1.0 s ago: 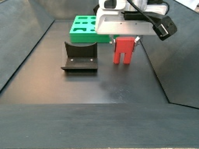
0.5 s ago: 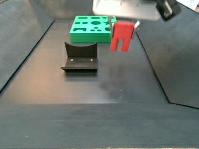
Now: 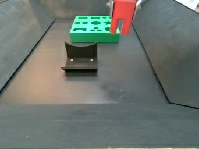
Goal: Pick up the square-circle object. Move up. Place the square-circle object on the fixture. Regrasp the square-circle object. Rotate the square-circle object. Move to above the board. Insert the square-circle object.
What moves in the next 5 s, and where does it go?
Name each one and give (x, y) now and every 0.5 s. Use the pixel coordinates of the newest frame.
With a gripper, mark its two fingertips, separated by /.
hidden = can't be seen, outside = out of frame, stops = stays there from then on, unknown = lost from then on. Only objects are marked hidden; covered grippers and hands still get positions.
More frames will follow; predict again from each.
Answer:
red two-legged square-circle block: (122, 16) (123, 1) hidden hidden hidden hidden hidden (104, 0) (106, 1) (107, 3) (108, 6)
gripper: (116, 16)/(127, 18) outside outside outside outside outside outside outside outside (103, 3)/(110, 3) (104, 7)/(110, 6)

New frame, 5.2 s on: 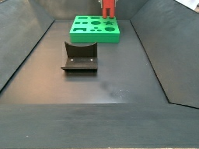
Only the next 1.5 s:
red two-legged square-circle block: (109, 7) (108, 9) (107, 12) (108, 13)
gripper: (105, 7)/(111, 7) (104, 8)/(111, 7) (103, 13)/(109, 12) (103, 14)/(110, 13)

